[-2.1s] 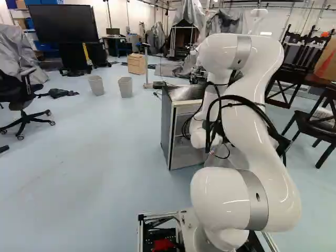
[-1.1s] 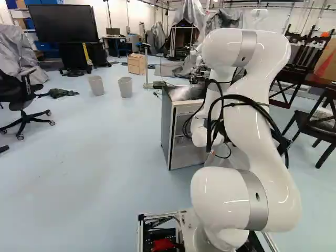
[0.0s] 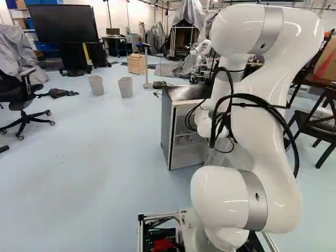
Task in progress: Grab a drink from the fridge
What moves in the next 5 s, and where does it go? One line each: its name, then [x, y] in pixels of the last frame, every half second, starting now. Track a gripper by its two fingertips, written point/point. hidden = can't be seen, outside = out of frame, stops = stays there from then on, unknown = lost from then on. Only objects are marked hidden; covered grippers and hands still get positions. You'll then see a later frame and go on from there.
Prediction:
robot's right gripper: [233, 126]/[250, 142] [233, 127]/[249, 144] [232, 127]/[248, 144] [231, 128]/[249, 143] [233, 125]/[252, 140] [242, 126]/[260, 142] [242, 126]/[260, 142] [240, 127]/[258, 143] [239, 127]/[257, 143] [243, 130]/[255, 140] [246, 132]/[253, 137]

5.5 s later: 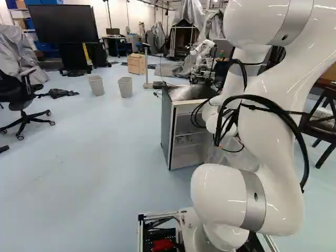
mini fridge door: [242, 151] [234, 152] [229, 153] [227, 153] [225, 153] stops
robot's right gripper: [244, 131]/[251, 137] [242, 131]/[249, 137] [235, 131]/[242, 137] [226, 122]/[233, 127] [217, 113]/[224, 118] [209, 109]/[216, 114] [205, 108]/[212, 112] [199, 105]/[206, 108] [193, 99]/[200, 102] [187, 96]/[194, 98] [185, 94]/[192, 96]

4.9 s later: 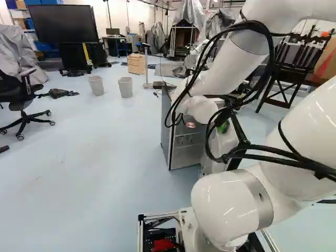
red soda can: hidden hidden hidden hidden [191, 104] [191, 99] [191, 95] stops
robot's right gripper: [185, 94]/[192, 96] [184, 94]/[192, 96] [184, 96]/[192, 97] [185, 96]/[193, 96] [187, 97]/[194, 97] [189, 94]/[196, 94] [188, 91]/[195, 90] stops

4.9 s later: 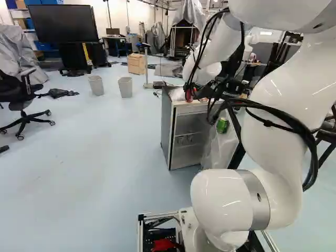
robot's right gripper: [186, 91]/[193, 90] [181, 90]/[199, 89] [182, 92]/[202, 91] [188, 95]/[209, 94] [197, 95]/[219, 98] [207, 95]/[229, 100] [217, 94]/[239, 103] [230, 95]/[250, 109] [242, 99]/[260, 116] [250, 107]/[267, 126] [248, 113]/[264, 131]

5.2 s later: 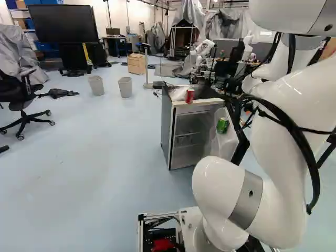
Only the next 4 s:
mini fridge door: [224, 153] [224, 153] [224, 153] [224, 153] [220, 153] [216, 153] [213, 153] [208, 153] [204, 152]
green soda can: [223, 125] [223, 125] [223, 125] [223, 125] [220, 124] [217, 123] [216, 123] [215, 122] hidden
robot's right gripper: [247, 115]/[263, 133] [245, 120]/[261, 138] [243, 124]/[259, 141] [241, 124]/[257, 141] [238, 124]/[255, 142] [235, 125]/[252, 142] [232, 126]/[249, 143] [227, 126]/[245, 144] [221, 127]/[240, 144]

